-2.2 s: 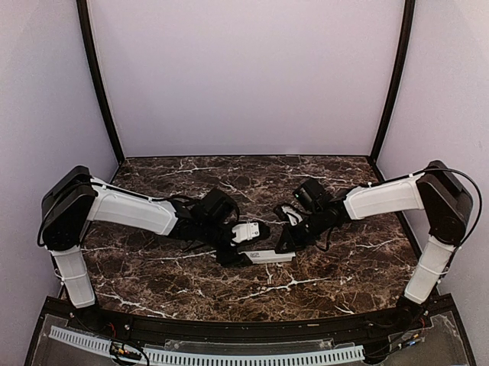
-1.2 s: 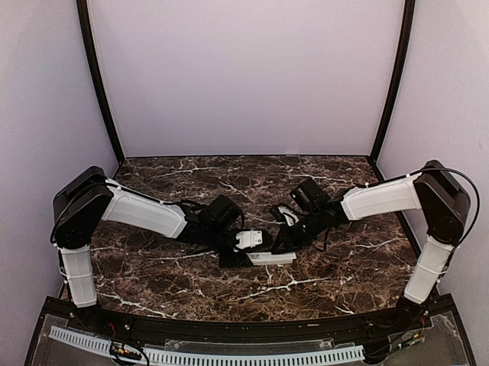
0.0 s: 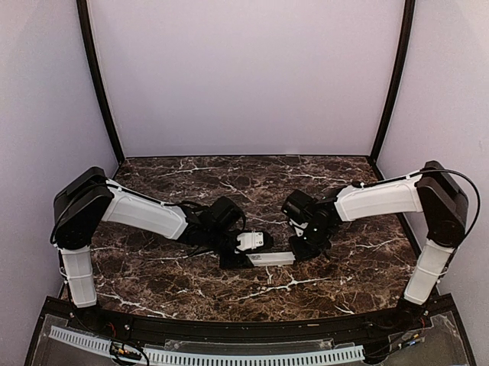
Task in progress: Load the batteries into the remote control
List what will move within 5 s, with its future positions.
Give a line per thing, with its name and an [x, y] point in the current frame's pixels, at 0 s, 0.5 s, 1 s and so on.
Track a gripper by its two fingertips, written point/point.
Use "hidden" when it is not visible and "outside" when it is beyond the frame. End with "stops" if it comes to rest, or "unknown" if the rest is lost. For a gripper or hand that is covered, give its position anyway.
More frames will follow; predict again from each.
robot's left gripper: [251, 257]/[252, 267] [251, 257]/[252, 268] [251, 257]/[252, 267] [251, 254]/[252, 270] [250, 237]/[253, 256] [209, 249]/[211, 251] [218, 261]/[220, 263] [226, 261]/[227, 262] [228, 262]/[229, 263] stops
robot's right gripper: [301, 257]/[301, 257] [297, 258]/[297, 258] [294, 258]/[294, 258] [294, 258]/[294, 258] [295, 257]/[295, 257] [296, 256]/[296, 256] [295, 256]/[295, 256] [293, 256]/[294, 256] stops

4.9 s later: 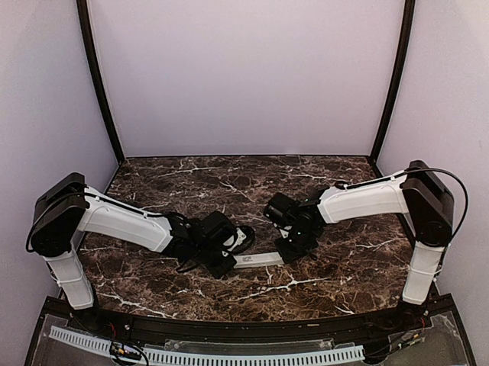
robot's left gripper: [229, 263]/[230, 264] [228, 262]/[228, 263] [227, 262]/[228, 263] [227, 262]/[228, 263] [227, 262]/[228, 263] [223, 262]/[224, 262] [223, 258]/[223, 259] [222, 257]/[223, 258] [222, 256]/[223, 256] [226, 250]/[226, 251] [226, 251]/[226, 251]
robot's right gripper: [290, 257]/[290, 257] [299, 252]/[299, 252] [268, 246]/[268, 246] [250, 253]/[250, 253] [244, 258]/[244, 258] [247, 262]/[247, 262] [246, 252]/[246, 252] [251, 265]/[251, 265] [252, 247]/[252, 247] [295, 247]/[295, 247] [278, 253]/[278, 253]

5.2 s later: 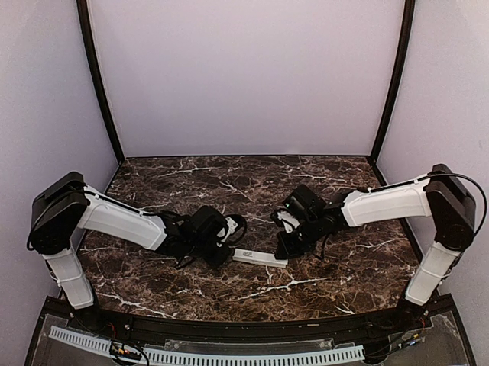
robot's left gripper: [226, 251]/[226, 251] [226, 251]/[227, 251] [228, 253]/[229, 253] [229, 254]/[229, 254] [230, 255]/[230, 255] [230, 255]/[230, 256] [226, 253]/[226, 253] [210, 242]/[219, 248] [189, 227]/[207, 235] stops
robot's right gripper: [276, 257]/[276, 257] [281, 249]/[281, 249] [305, 256]/[305, 256] [294, 263]/[294, 263] [288, 262]/[288, 262] [294, 260]/[294, 260] [280, 243]/[280, 243] [240, 250]/[255, 232] [233, 265]/[240, 241] [235, 266]/[238, 252] [233, 266]/[236, 250]

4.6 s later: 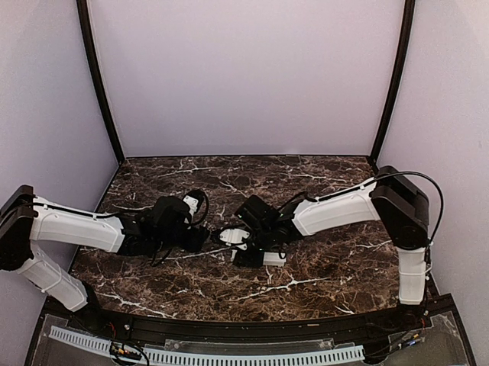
robot's left gripper: [190, 225]/[208, 232] [191, 225]/[208, 233] [195, 232]/[210, 240] [200, 238]/[214, 247] [200, 239]/[214, 248] [200, 240]/[214, 249] [207, 243]/[217, 250] [213, 247]/[221, 253] stops
robot's right gripper: [235, 265]/[237, 253] [231, 267]/[236, 247] [249, 206]/[253, 202] [267, 251]/[267, 251] [268, 254]/[268, 254] [266, 255]/[266, 255] [285, 239]/[285, 239] [299, 261]/[299, 261] [284, 240]/[284, 240] [275, 255]/[275, 255] [277, 247]/[277, 247]

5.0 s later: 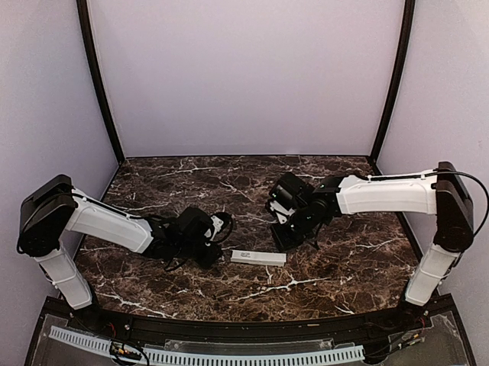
robot's left gripper: [213, 248]/[221, 254] [214, 248]/[221, 254] [214, 248]/[222, 254] [218, 249]/[224, 253] [221, 252]/[224, 255] stops
robot's right gripper: [278, 246]/[278, 246] [276, 255]/[276, 255] [279, 252]/[280, 252] [299, 256]/[299, 256] [294, 263]/[294, 263] [288, 263]/[288, 263] [285, 263]/[285, 263] [292, 261]/[292, 261] [277, 240]/[277, 239] [267, 257]/[267, 257] [270, 254]/[270, 254]

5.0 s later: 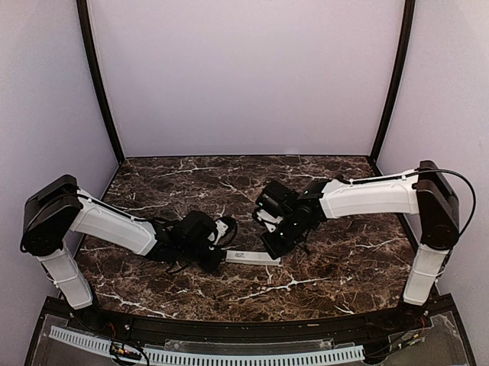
robot's left gripper: [222, 255]/[222, 256] [221, 255]/[222, 255] [225, 237]/[230, 242] [232, 249]/[235, 252] [227, 248]/[237, 260] [233, 236]/[237, 260] [234, 249]/[235, 270] [236, 252]/[237, 267] [238, 255]/[238, 263] stops
robot's right gripper: [270, 254]/[270, 254] [267, 257]/[268, 257] [265, 256]/[265, 256] [261, 256]/[261, 256] [260, 256]/[260, 256] [265, 249]/[265, 249] [277, 247]/[287, 246] [273, 253]/[283, 254] [275, 256]/[286, 258] [275, 253]/[286, 257] [273, 254]/[280, 259]

